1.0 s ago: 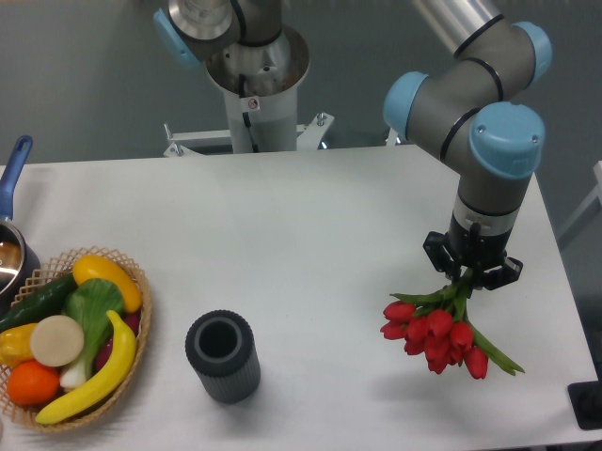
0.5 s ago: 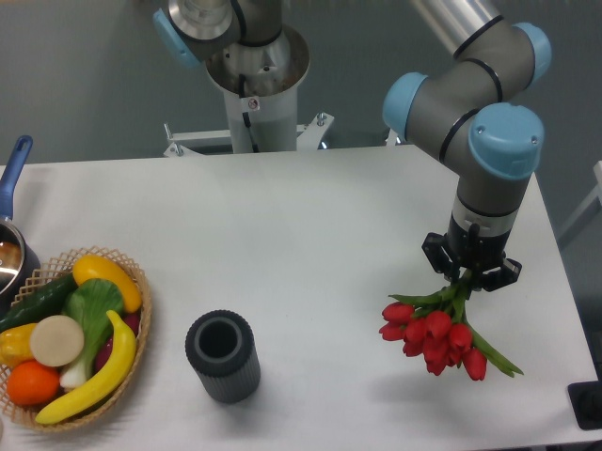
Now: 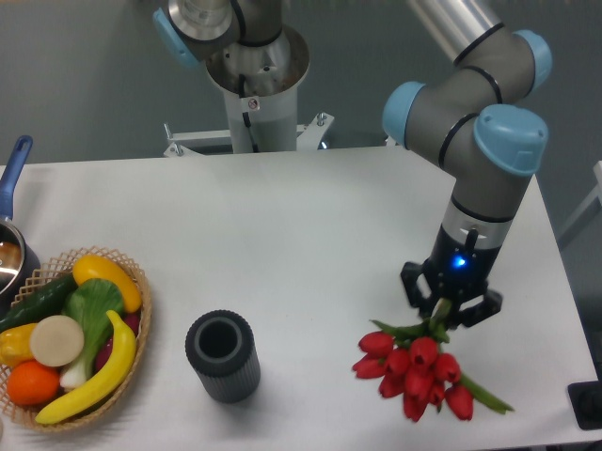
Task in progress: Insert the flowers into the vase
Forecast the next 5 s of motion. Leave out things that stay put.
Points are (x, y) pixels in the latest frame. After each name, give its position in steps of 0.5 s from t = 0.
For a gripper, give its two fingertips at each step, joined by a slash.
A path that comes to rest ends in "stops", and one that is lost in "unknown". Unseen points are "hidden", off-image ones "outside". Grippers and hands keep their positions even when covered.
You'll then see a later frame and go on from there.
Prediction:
red tulip bouquet: (420, 365) (391, 381) (322, 375) (234, 328) (198, 316) (178, 315) (176, 325) (178, 330) (183, 328) (201, 330) (220, 333)
gripper: (437, 330)/(437, 330) (388, 367)/(388, 367) (321, 379)/(321, 379) (225, 348)/(225, 348) (193, 328)/(193, 328) (174, 332)/(174, 332) (177, 341)/(177, 341) (182, 344)/(182, 344) (185, 340)/(185, 340) (200, 346)/(196, 339) (230, 351)/(209, 323)

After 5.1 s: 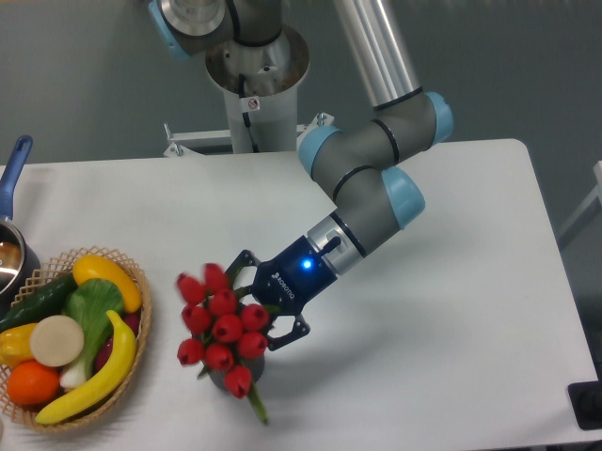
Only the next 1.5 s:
gripper: (239, 354)/(210, 315) (263, 345)/(223, 296) (306, 325)/(261, 280) (397, 305)/(340, 269)

